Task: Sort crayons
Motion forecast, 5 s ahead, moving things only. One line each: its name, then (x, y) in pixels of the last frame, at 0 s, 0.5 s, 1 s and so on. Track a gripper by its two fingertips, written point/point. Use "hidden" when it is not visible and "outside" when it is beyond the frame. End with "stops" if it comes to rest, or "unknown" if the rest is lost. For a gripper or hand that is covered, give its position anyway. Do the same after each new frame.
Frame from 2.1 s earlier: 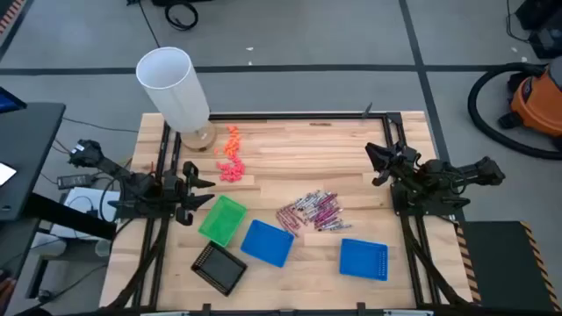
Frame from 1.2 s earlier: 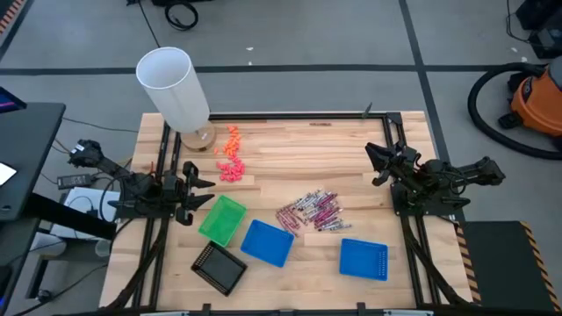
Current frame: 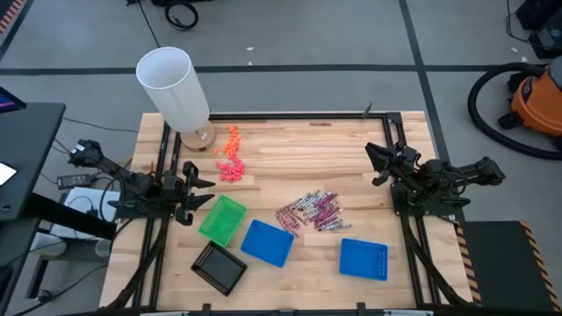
robot's left gripper: (216, 185)/(214, 196) (214, 179)/(214, 189) (214, 156)/(217, 165) (233, 152)/(237, 161) (245, 154)/(249, 162) (250, 159)/(254, 168) stops
robot's right gripper: (366, 146)/(367, 144) (366, 146)/(367, 143) (377, 135)/(378, 132) (354, 133)/(356, 131) (331, 136)/(333, 133) (320, 133)/(323, 131) (315, 134)/(318, 129) (315, 129)/(318, 124) (316, 133)/(319, 128) (317, 136)/(320, 131) (322, 139)/(325, 135)

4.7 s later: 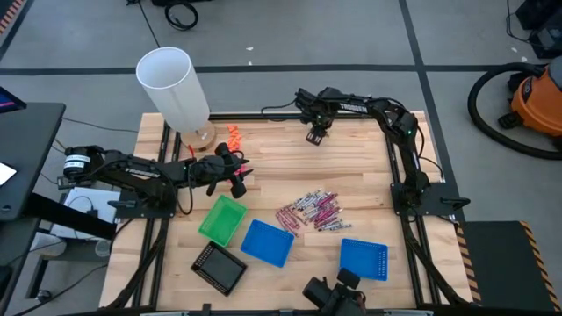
robot's right gripper: (321, 134)/(323, 130) (324, 141)/(326, 138) (324, 143)/(324, 143) (317, 148)/(317, 147) (312, 146)/(313, 145) (316, 164)/(316, 163) (337, 196)/(337, 195) (347, 218)/(348, 217) (366, 255)/(366, 254) (373, 262)/(374, 259) (365, 253)/(366, 250)

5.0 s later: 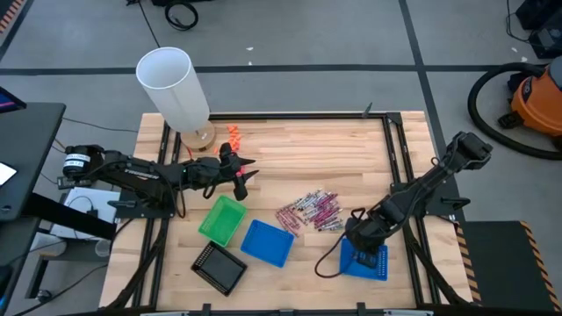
robot's left gripper: (256, 162)/(259, 170) (257, 170)/(259, 179) (257, 185)/(259, 194) (256, 188)/(258, 197) (256, 187)/(258, 196) (254, 189)/(256, 197) (239, 188)/(243, 195) (259, 190)/(263, 198) (278, 191)/(280, 199) (288, 203)/(285, 212) (292, 206)/(287, 214)
robot's right gripper: (366, 254)/(367, 251) (356, 235)/(357, 231) (330, 215)/(330, 211) (308, 203)/(308, 199) (308, 198)/(308, 194) (302, 202)/(301, 198) (286, 192)/(286, 188) (296, 188)/(296, 185) (308, 186)/(309, 182) stops

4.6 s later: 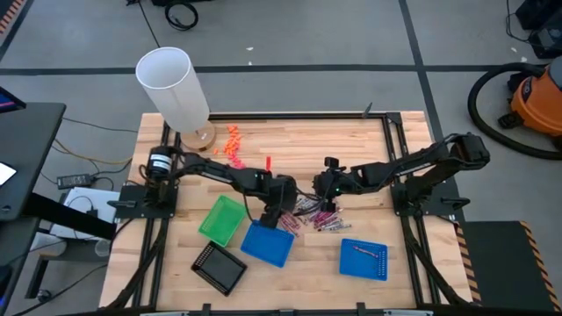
gray crayon: (297, 216) (296, 215) (295, 214) (295, 213) hidden hidden hidden (271, 188) hidden hidden hidden
robot's left gripper: (288, 206)/(285, 214) (292, 207)/(287, 215) (291, 208)/(288, 213) (291, 195)/(289, 200) (288, 197)/(288, 202) (281, 192)/(281, 192) (276, 185)/(276, 185) (250, 193)/(250, 193) (226, 212)/(226, 212) (218, 215)/(223, 220) (242, 200)/(249, 208)
robot's right gripper: (313, 187)/(313, 183) (312, 188)/(312, 184) (311, 188)/(312, 185) (311, 189)/(312, 185) (311, 189)/(311, 185) (310, 190)/(311, 186) (311, 189)/(311, 185) (308, 192)/(308, 188) (311, 198)/(310, 194) (309, 200)/(309, 196) (311, 196)/(310, 192)

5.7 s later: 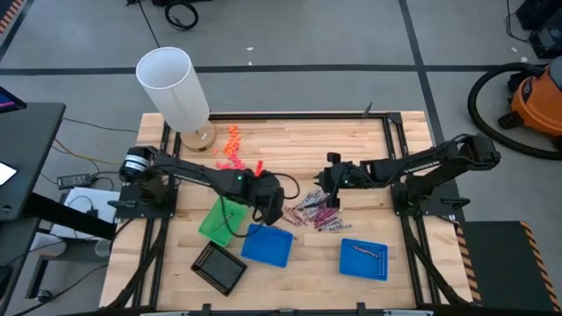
robot's left gripper: (266, 192)/(272, 200) (291, 189)/(295, 197) (303, 189)/(307, 198) (313, 191)/(317, 201) (309, 194)/(312, 203) (302, 194)/(305, 203) (298, 196)/(301, 204) (296, 196)/(300, 204) (293, 195)/(295, 201) (292, 196)/(292, 196) (276, 194)/(276, 194)
robot's right gripper: (314, 183)/(315, 179) (318, 176)/(319, 172) (319, 176)/(319, 172) (322, 174)/(323, 170) (325, 178)/(325, 174) stops

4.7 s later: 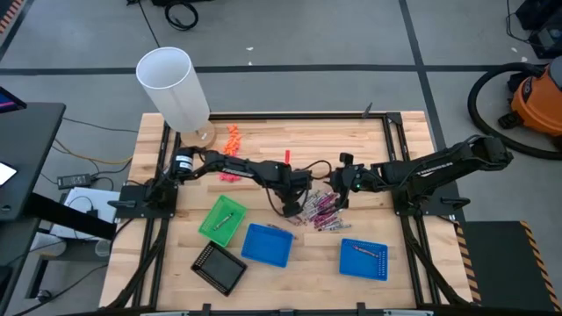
robot's left gripper: (289, 193)/(289, 193) (259, 197)/(259, 197) (230, 205)/(230, 205) (223, 212)/(224, 213) (226, 222)/(227, 222) (224, 218)/(228, 222) (242, 198)/(247, 204) (270, 192)/(274, 199) (287, 196)/(290, 203) (296, 197)/(297, 205) (308, 186)/(310, 193)

